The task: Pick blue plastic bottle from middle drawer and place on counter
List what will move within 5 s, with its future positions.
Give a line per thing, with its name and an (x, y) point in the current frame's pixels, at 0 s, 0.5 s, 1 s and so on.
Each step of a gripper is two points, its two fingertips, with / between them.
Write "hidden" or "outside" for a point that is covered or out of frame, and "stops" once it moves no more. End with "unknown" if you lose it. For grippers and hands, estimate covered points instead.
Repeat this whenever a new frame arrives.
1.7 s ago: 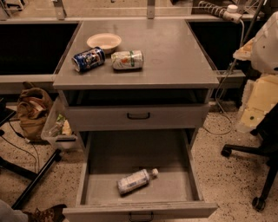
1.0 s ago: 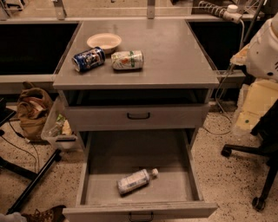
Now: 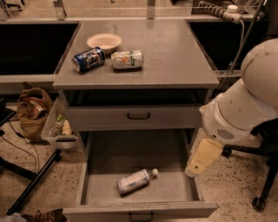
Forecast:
robot gripper: (189, 174)/(200, 109) (185, 172)/(198, 109) (178, 170)/(189, 109) (168, 168)/(179, 111) (159, 167)/(168, 113) (152, 177)/(163, 128) (145, 187)/(158, 144) (144, 187)/(157, 144) (142, 186)/(155, 145) (140, 187)/(153, 147) (139, 187)/(150, 149)

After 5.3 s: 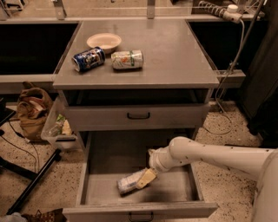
plastic bottle with blue label: (136, 181) (136, 181) (136, 181) (136, 181) (134, 183) (134, 181) (140, 177) (155, 168) (162, 158) (164, 148) (166, 138)
robot gripper: (138, 187)/(149, 151) (133, 192)/(144, 156) (130, 195)/(141, 160) (129, 196)/(139, 164) (129, 192)/(136, 169) (132, 188)/(137, 170) (139, 185)/(144, 169) (153, 176)/(159, 160) (160, 166)/(166, 151) (162, 157)/(169, 141) (165, 148)/(172, 131)

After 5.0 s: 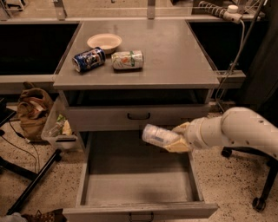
plastic bottle with blue label: (166, 138) (168, 126) (170, 113) (174, 99) (177, 76) (181, 59) (184, 42) (179, 49) (175, 55) (173, 60) (173, 60)
robot gripper: (165, 148)/(172, 131) (166, 134)/(173, 117) (166, 121)/(174, 104) (169, 109)/(177, 90) (172, 87)/(181, 66) (176, 69)/(185, 50) (179, 51)/(189, 33) (174, 56)/(184, 39) (169, 61)/(179, 45) (169, 66)/(178, 51) (169, 66)/(178, 51)

